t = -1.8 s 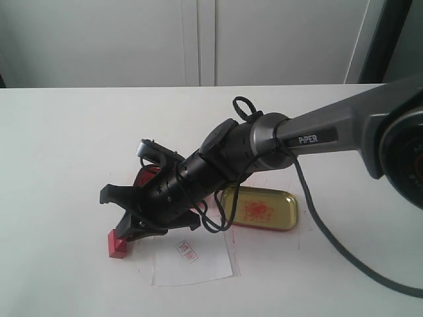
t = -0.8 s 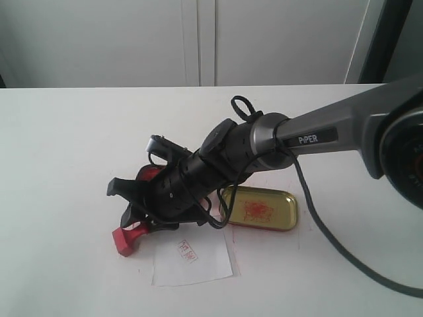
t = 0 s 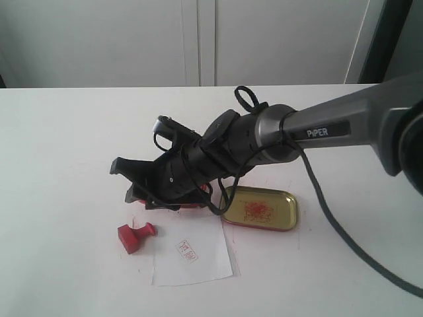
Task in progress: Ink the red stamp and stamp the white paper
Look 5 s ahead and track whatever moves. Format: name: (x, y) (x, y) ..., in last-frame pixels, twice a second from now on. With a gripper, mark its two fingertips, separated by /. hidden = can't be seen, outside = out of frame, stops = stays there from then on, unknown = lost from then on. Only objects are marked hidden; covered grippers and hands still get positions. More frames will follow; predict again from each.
robot's right gripper: (124, 199)/(144, 206) (131, 206)/(131, 206) (130, 208)/(130, 208) (145, 225)/(146, 225) (155, 235)/(155, 235) (185, 217)/(185, 217) (223, 207)/(223, 207) (285, 209)/(285, 209) (332, 201)/(332, 201) (341, 180)/(341, 180) (354, 155)/(354, 155)

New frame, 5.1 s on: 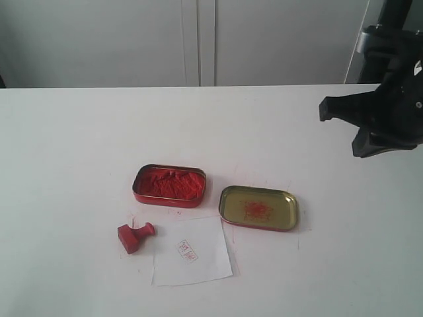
robot's right gripper: (356, 153)/(357, 153) (375, 138)/(375, 138) (397, 146)/(397, 146) outside outside outside outside outside outside outside outside

